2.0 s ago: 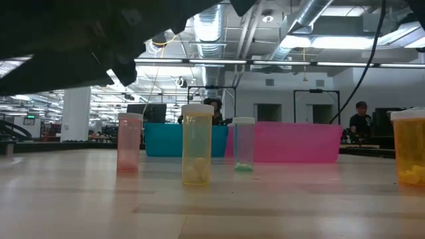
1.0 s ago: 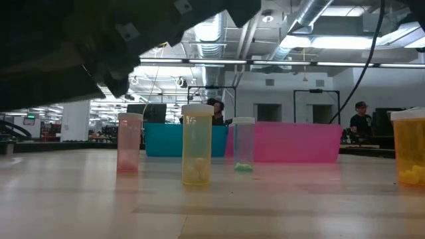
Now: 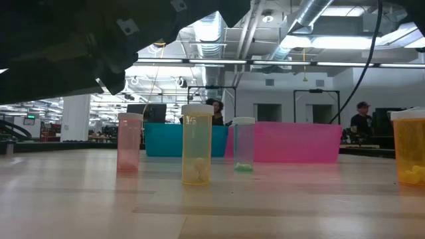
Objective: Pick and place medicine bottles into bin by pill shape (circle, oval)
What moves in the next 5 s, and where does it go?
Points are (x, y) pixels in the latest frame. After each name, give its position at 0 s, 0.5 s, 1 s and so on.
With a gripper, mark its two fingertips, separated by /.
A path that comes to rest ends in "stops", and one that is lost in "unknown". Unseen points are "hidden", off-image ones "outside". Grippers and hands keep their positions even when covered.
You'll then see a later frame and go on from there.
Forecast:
purple pill bottle: hidden hidden hidden hidden hidden (111, 35) (190, 53) (271, 85) (272, 107) (273, 128) hidden
robot's left gripper: (118, 16)/outside (118, 16)/outside (118, 16)/outside (118, 17)/outside (118, 17)/outside (118, 6)/outside outside outside outside stops
robot's right gripper: outside outside outside outside outside (38, 0)/(52, 18) (181, 14)/(184, 21) (267, 76)/(272, 78) (265, 116)/(271, 117) (262, 125)/(268, 126) (268, 132)/(276, 132)

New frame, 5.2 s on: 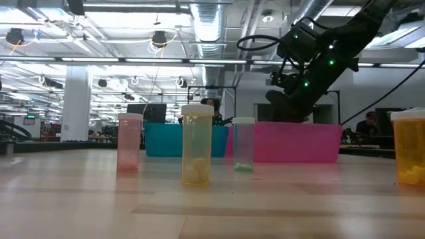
robot's right gripper: (267, 132)/(276, 131) (257, 121)/(268, 122) (254, 68)/(263, 76) (226, 50)/(231, 66) (223, 92)/(231, 104) (232, 101)/(239, 111) (232, 107)/(239, 115) (231, 114)/(238, 122) (232, 120)/(239, 127) (231, 119)/(238, 127) (227, 136)/(236, 142)

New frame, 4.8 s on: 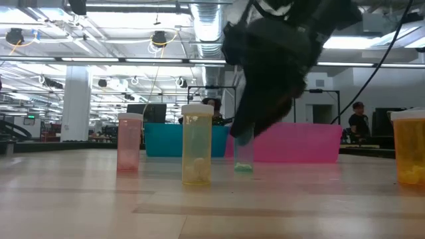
green pill bottle: (244, 145) (244, 145) (238, 132) (224, 101) (209, 80) (198, 106) hidden hidden hidden hidden hidden
robot's right gripper: (227, 136)/(235, 143) (232, 127)/(240, 134) (236, 129)/(242, 135) (235, 123)/(238, 126) (204, 63)/(208, 66) (194, 103)/(199, 104) (198, 128)/(202, 128) (203, 134)/(208, 132) (202, 137)/(207, 136) (200, 139)/(208, 137) (199, 118)/(207, 118)

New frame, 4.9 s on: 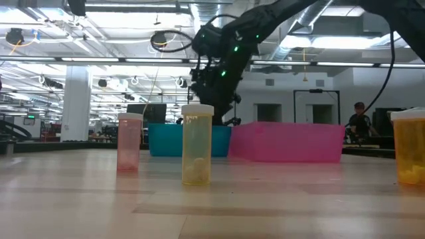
orange pill bottle: (413, 147) (413, 147) (413, 147) (413, 147) (402, 140) (384, 127) (366, 115) (281, 90) (214, 96) hidden hidden
robot's right gripper: (199, 126)/(208, 125) (208, 98)/(215, 100) (278, 69)/(281, 78) (396, 51)/(389, 80) (414, 105)/(406, 123) (420, 126)/(412, 139) (409, 126)/(406, 131) (261, 62)/(264, 68) (208, 90)/(212, 91) (199, 124)/(203, 124) (206, 133)/(209, 131)

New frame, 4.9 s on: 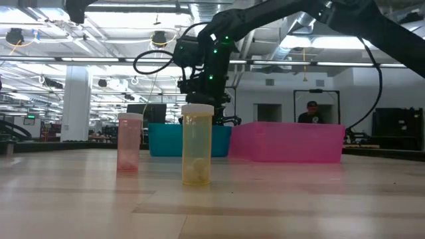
robot's left gripper: outside outside outside outside outside outside outside outside outside stops
robot's right gripper: (205, 132)/(208, 131) (207, 133)/(210, 131) (208, 137)/(211, 134) (208, 140)/(213, 136) (207, 140)/(213, 136) (202, 95)/(210, 98) (209, 32)/(208, 49) (179, 29)/(178, 55) (189, 77)/(184, 93) (184, 84)/(180, 99) (190, 111)/(186, 119)

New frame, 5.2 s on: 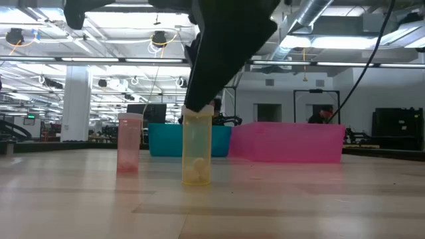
yellow pill bottle: (197, 145) (196, 144) (194, 103) (192, 81) (198, 110) (198, 131) (198, 135) hidden hidden hidden hidden
robot's left gripper: (111, 3)/outside (111, 3)/outside (111, 3)/outside (111, 3)/outside (111, 5)/outside (110, 11)/outside stops
robot's right gripper: (192, 114)/(188, 121) (192, 115)/(189, 120) (194, 98)/(193, 102) (187, 53)/(189, 56) (192, 101)/(195, 101) (194, 125)/(197, 124) (193, 124)/(195, 123) (195, 131)/(198, 130) (196, 131)/(199, 129) (194, 126)/(199, 125) (166, 73)/(172, 81)

